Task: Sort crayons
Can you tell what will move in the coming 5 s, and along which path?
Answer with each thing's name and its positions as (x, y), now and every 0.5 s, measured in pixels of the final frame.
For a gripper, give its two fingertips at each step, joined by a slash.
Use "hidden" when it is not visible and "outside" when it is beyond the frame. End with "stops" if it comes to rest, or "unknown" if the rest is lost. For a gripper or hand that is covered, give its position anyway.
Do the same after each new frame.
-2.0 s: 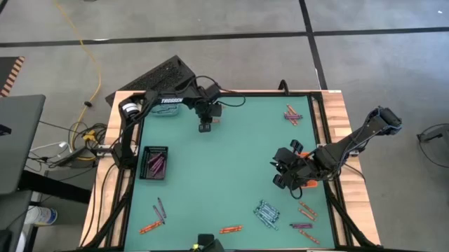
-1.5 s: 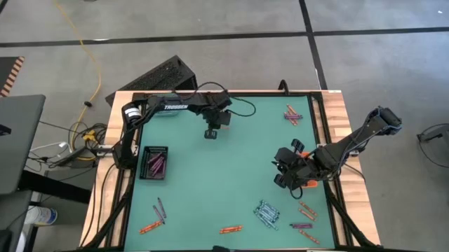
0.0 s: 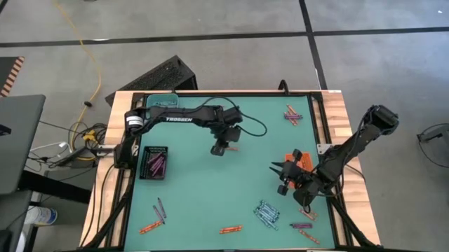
orange crayon: (229, 148) (229, 148) (231, 149) (237, 151) (243, 154) (247, 161) (249, 164) (250, 164) (249, 164) (255, 163) (274, 163)
robot's left gripper: (231, 141)/(229, 147) (230, 146)/(228, 152) (228, 149)/(228, 150) (234, 147)/(234, 147) (244, 155)/(244, 155) (250, 163)/(250, 163) (251, 164)/(251, 164) (252, 163)/(252, 163) (252, 162)/(252, 162) (247, 152)/(243, 160) (225, 148)/(221, 155)
robot's right gripper: (270, 167)/(271, 164) (270, 168)/(271, 164) (269, 167)/(271, 164) (269, 168)/(271, 164) (264, 166)/(267, 160) (256, 169)/(259, 160) (251, 170)/(253, 160) (251, 170)/(252, 162) (250, 167)/(250, 167) (252, 158)/(252, 157) (273, 152)/(273, 152)

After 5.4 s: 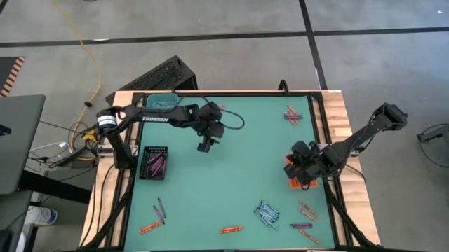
teal crayon: (262, 219) (262, 219) (262, 219) (262, 219) (262, 219) (262, 219) (260, 220) (257, 225) (256, 229) stops
robot's left gripper: (222, 135)/(219, 142) (219, 147)/(215, 153) (227, 180)/(221, 186) (226, 192)/(221, 199) (229, 200)/(223, 207) (230, 206)/(226, 214) (231, 210)/(227, 218) stops
robot's right gripper: (288, 156)/(288, 156) (296, 166)/(296, 166) (300, 175)/(301, 174) (300, 180)/(303, 177) (282, 193)/(283, 188) (273, 204)/(274, 198) (270, 207)/(271, 201) (274, 199)/(276, 193) (268, 207)/(269, 201) (269, 208)/(270, 203) (271, 201)/(271, 201)

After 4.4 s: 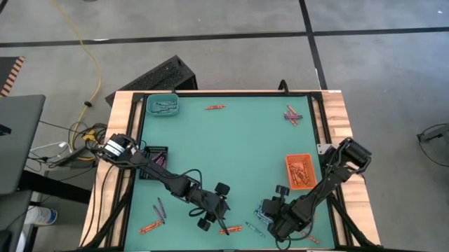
teal crayon: (269, 208) (269, 206) (266, 196) (263, 182) (259, 167) (251, 163) (247, 161) (246, 162) (234, 143) hidden (167, 106)
robot's left gripper: (230, 210)/(226, 218) (230, 210)/(226, 218) (235, 202)/(231, 210) (246, 173)/(244, 182) (245, 155)/(242, 165) (246, 157)/(242, 167) (245, 159)/(243, 165) (243, 166)/(243, 166) (234, 143)/(234, 143) (188, 98)/(188, 98) (173, 98)/(173, 98)
robot's right gripper: (269, 209)/(270, 203) (271, 202)/(271, 201) (266, 195)/(266, 195) (262, 181)/(262, 181) (258, 165)/(258, 165) (249, 159)/(249, 159) (245, 160)/(245, 160) (245, 161)/(245, 161) (251, 158)/(255, 150) (262, 173)/(266, 165) (269, 188)/(272, 181)

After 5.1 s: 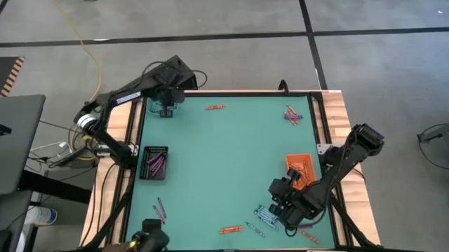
teal crayon: (255, 229) (255, 229) (255, 229) (255, 229) (255, 231) (255, 234) (257, 230) (249, 217) (241, 203) (233, 190) (224, 178)
robot's left gripper: (171, 101)/(171, 101) (169, 103)/(169, 105) (170, 103)/(170, 105) (176, 98)/(177, 104) (191, 113)/(191, 121) (201, 128)/(199, 136) (213, 150)/(210, 158) (222, 171)/(218, 178) (222, 176)/(219, 185) (221, 175)/(217, 185) (219, 171)/(217, 181)
robot's right gripper: (270, 190)/(274, 183) (274, 198)/(278, 190) (266, 215)/(268, 207) (254, 236)/(254, 227) (257, 237)/(258, 231) (261, 235)/(261, 234) (262, 230)/(262, 229) (256, 217)/(256, 217) (246, 204)/(246, 204) (235, 188)/(235, 188) (226, 176)/(226, 176)

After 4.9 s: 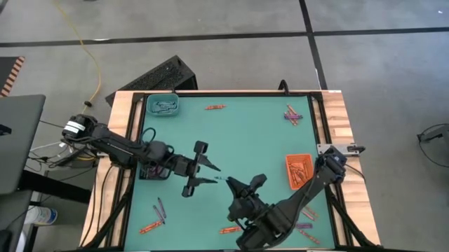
teal crayon: (225, 179) (217, 174) (218, 177) (217, 174) (212, 158) (191, 119) (172, 105) (168, 106) hidden hidden hidden
robot's left gripper: (220, 171)/(217, 182) (218, 171)/(216, 182) (217, 177)/(216, 181) (217, 182)/(217, 182) (217, 158)/(217, 158) (192, 114)/(192, 115) (175, 101)/(175, 101) (169, 104)/(169, 104) (167, 103)/(168, 107) (173, 102)/(175, 107) (192, 124)/(192, 129)
robot's right gripper: (229, 178)/(229, 178) (220, 173)/(220, 173) (220, 175)/(220, 175) (219, 176)/(220, 176) (228, 173)/(234, 163) (241, 173)/(246, 165) (247, 172)/(253, 165) (249, 175)/(255, 168) (250, 178)/(256, 170) (256, 183)/(261, 175) (257, 196)/(260, 188)

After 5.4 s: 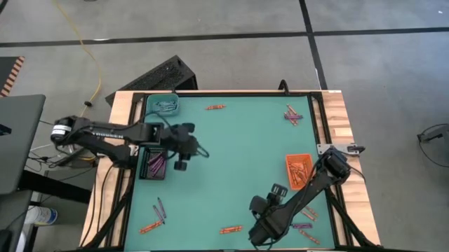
teal crayon: hidden hidden (269, 211) (269, 211) (269, 211) (268, 211) (267, 211) (257, 196) (242, 183) (231, 181) (219, 179)
robot's left gripper: (200, 147)/(199, 153) (203, 159)/(201, 166) (203, 162)/(201, 168) (203, 162)/(201, 168) (203, 162)/(201, 168) (203, 162)/(201, 168) (203, 162)/(201, 169) (207, 167)/(204, 173) (213, 168)/(211, 175) (214, 173)/(211, 181) (212, 176)/(209, 183)
robot's right gripper: (268, 204)/(271, 196) (273, 203)/(277, 196) (270, 209)/(274, 202) (268, 210)/(272, 203) (267, 211)/(271, 204) (268, 210)/(272, 204) (270, 205)/(271, 205) (264, 193)/(264, 193) (238, 179)/(238, 179) (217, 177)/(217, 177) (215, 176)/(215, 176)

